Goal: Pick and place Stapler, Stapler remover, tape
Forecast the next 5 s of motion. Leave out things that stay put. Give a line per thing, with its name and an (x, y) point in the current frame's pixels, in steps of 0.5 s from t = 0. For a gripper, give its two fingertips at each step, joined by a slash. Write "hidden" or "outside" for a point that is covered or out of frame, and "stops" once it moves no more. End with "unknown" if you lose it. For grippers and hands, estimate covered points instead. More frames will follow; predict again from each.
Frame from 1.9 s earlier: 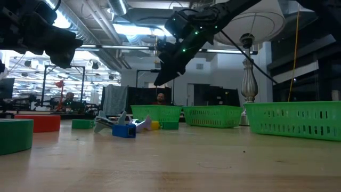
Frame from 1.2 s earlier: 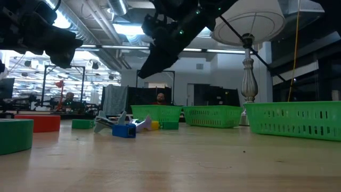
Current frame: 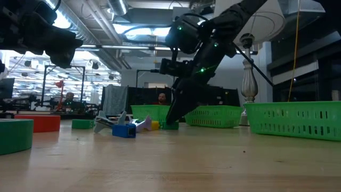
small green box: (169, 126) (170, 126) (157, 105) (130, 57) (140, 60) (153, 75) (156, 84) (159, 86) hidden hidden hidden
robot's right gripper: (168, 124)/(167, 121) (166, 129)/(166, 128) (148, 111)/(149, 112) (120, 50)/(122, 51) (134, 57)/(135, 58) (149, 76)/(150, 77) (150, 84)/(152, 85) (155, 88)/(156, 89) (154, 88)/(158, 90) (144, 84)/(150, 89) (129, 74)/(135, 80)

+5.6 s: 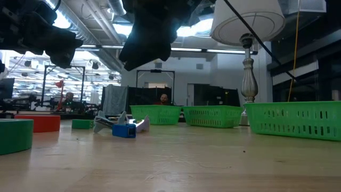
small blue box: (124, 131) (124, 131) (124, 131) (124, 131) hidden (115, 127) stops
grey staple remover: (109, 123) (109, 123) (109, 123) (109, 123) (103, 122) stops
robot's right gripper: (122, 61)/(127, 69) (125, 80)/(128, 87) (128, 110)/(139, 112) (120, 143)/(133, 140) (113, 135)/(128, 133) (124, 132)/(132, 130) (123, 136)/(124, 136) (126, 135)/(132, 136) (114, 114)/(120, 109) (110, 114)/(118, 110) (108, 132)/(115, 126)

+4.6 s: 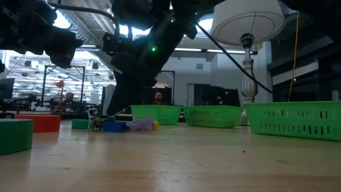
small blue box: (115, 127) (115, 127) (120, 127) (137, 116) (145, 100) (150, 83) (155, 69) (155, 69) (155, 78) hidden hidden
grey staple remover: (101, 122) (101, 122) (94, 122) stops
robot's right gripper: (110, 114)/(117, 110) (107, 132)/(115, 126) (111, 134)/(118, 132) (130, 128)/(133, 128) (123, 70)/(124, 73) (132, 56)/(132, 57) (149, 69)/(150, 70) (150, 70)/(150, 71) (150, 80)/(150, 81) (152, 82)/(152, 83) (151, 80)/(152, 85)

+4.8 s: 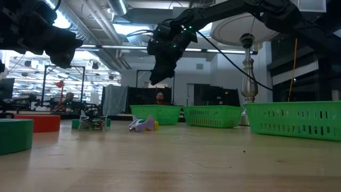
robot's right gripper: (151, 80)/(152, 85) (148, 78)/(148, 83) (137, 69)/(134, 75) (123, 56)/(118, 63) (116, 42)/(110, 54) (118, 54)/(111, 68) (119, 69)/(111, 76) (127, 84)/(116, 89) (133, 93)/(119, 97) (131, 100)/(122, 102) (132, 110)/(124, 111)

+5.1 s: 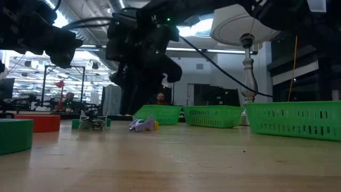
purple staple remover: (142, 124) (142, 124) (142, 124) (134, 124) (121, 87) (124, 31) (160, 10) (193, 23) (205, 14) (220, 14) (243, 28)
yellow stapler: (152, 125) (152, 125) (152, 125) (152, 126) (137, 126) (124, 126) stops
robot's right gripper: (131, 113)/(123, 113) (137, 113)/(130, 114) (135, 119)/(130, 119) (135, 119)/(134, 119) (126, 101)/(126, 101) (126, 23)/(126, 23) (164, 14)/(164, 14) (191, 23)/(191, 23) (204, 16)/(204, 16) outside outside

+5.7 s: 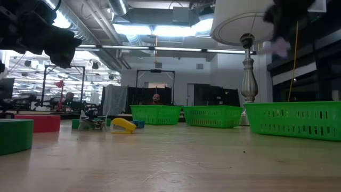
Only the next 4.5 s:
purple staple remover: (275, 49) (311, 91) hidden hidden hidden hidden hidden hidden hidden hidden
robot's right gripper: (276, 43)/(276, 43) (324, 102)/(323, 102) (320, 102)/(318, 102) outside/(330, 99) (261, 52)/(252, 62) (184, 22)/(182, 33) (147, 46)/(149, 56) (111, 50)/(117, 59) (129, 64)/(128, 69) (139, 73)/(132, 72)

